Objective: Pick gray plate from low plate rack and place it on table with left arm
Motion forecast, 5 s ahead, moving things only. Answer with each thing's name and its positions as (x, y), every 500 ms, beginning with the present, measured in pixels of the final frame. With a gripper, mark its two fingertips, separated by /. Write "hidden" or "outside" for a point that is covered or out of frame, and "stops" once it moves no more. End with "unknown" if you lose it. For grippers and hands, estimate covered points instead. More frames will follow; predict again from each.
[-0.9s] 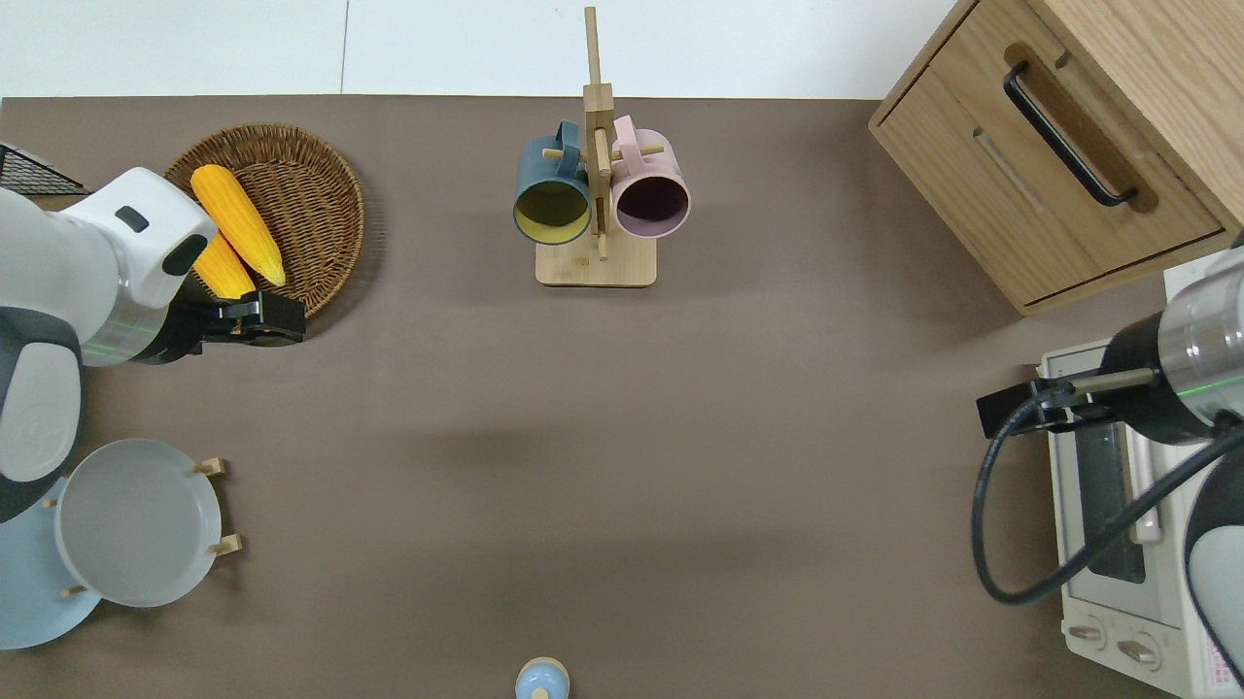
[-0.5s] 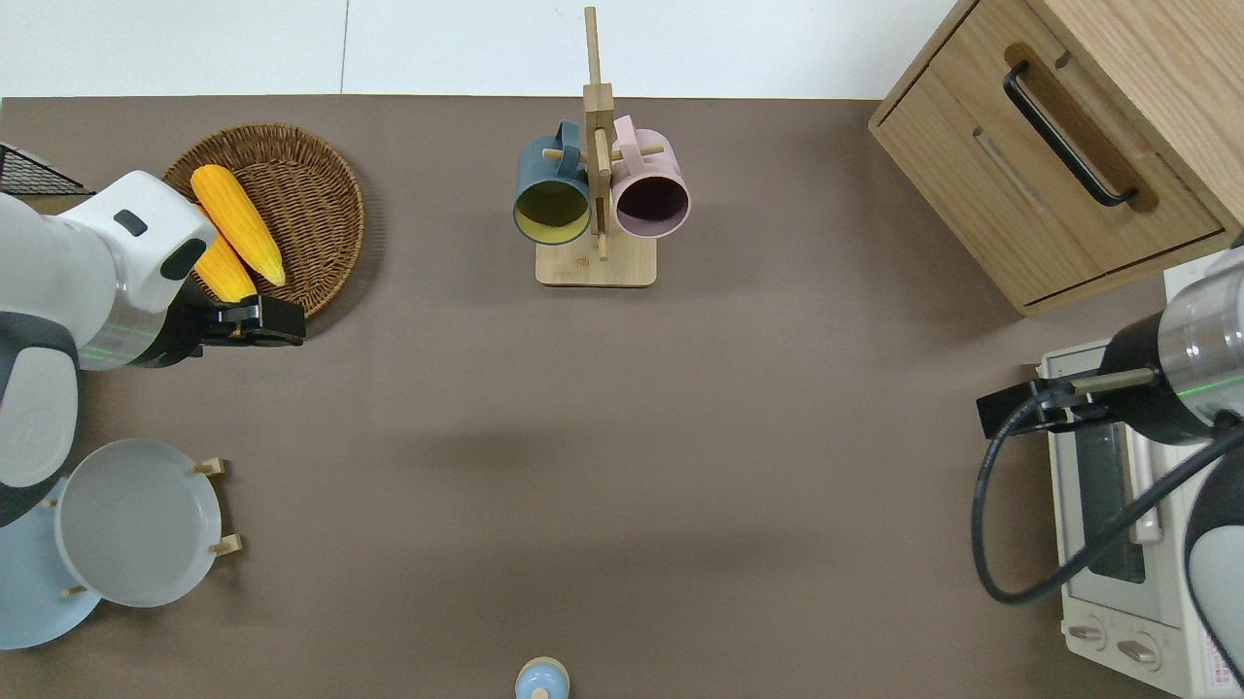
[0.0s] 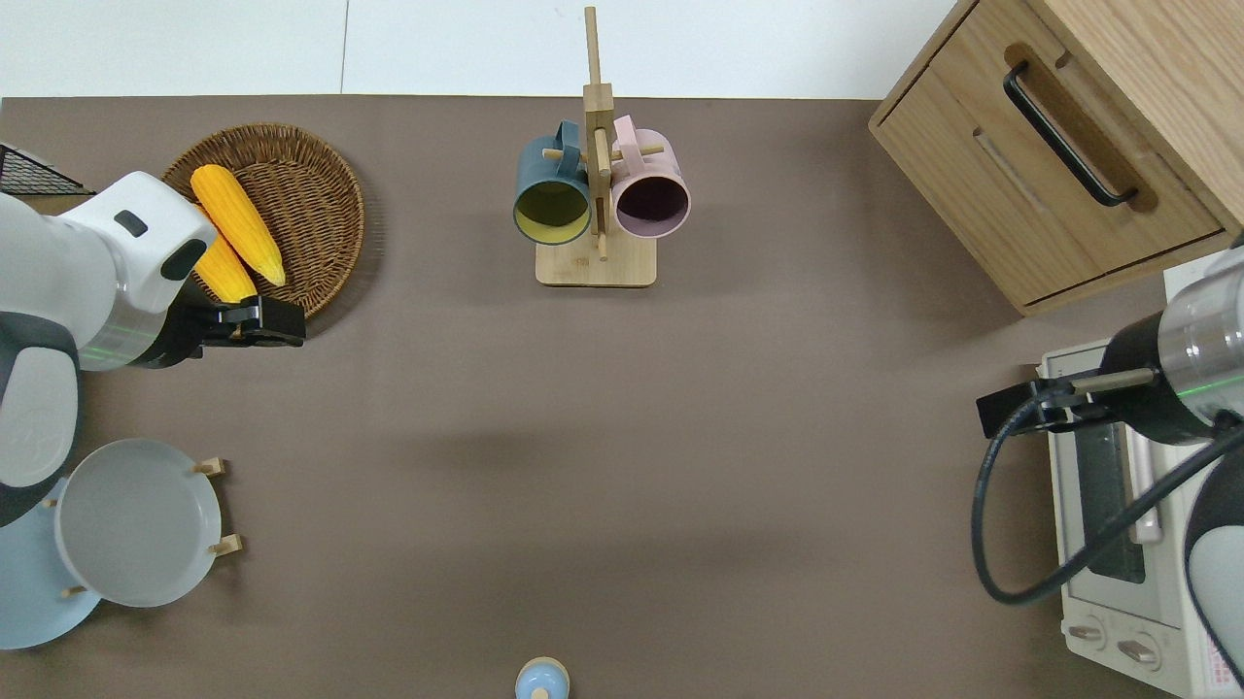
gray plate: (138, 522) (138, 522) (138, 522) (138, 522) (138, 522) (138, 521) (138, 520) (133, 514) (132, 495) (271, 466) (358, 452)
robot's left gripper: (296, 338)/(203, 350) (232, 376)/(131, 386) (154, 444)/(45, 449) (122, 487)/(12, 488) (116, 530)/(17, 534) (105, 530)/(40, 532) (77, 529)/(59, 530) (74, 517)/(61, 518) (50, 502)/(35, 503) (209, 479)/(197, 481) (295, 457)/(285, 460)

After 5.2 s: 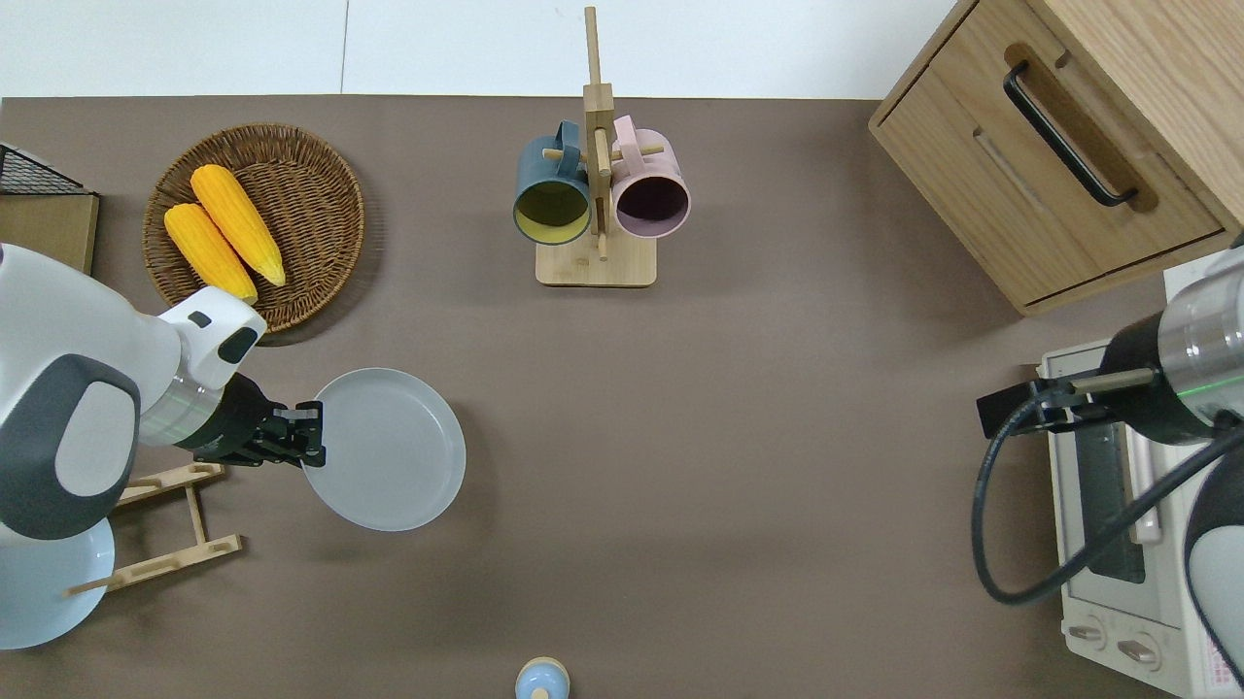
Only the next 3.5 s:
gray plate: (385, 449) (395, 468) stops
robot's left gripper: (319, 459)/(310, 461) (341, 474)/(332, 475) (340, 478)/(310, 483) (329, 430)/(248, 441) (277, 358)/(185, 370) (241, 329)/(141, 340) (246, 323)/(145, 332) (269, 322)/(171, 334)

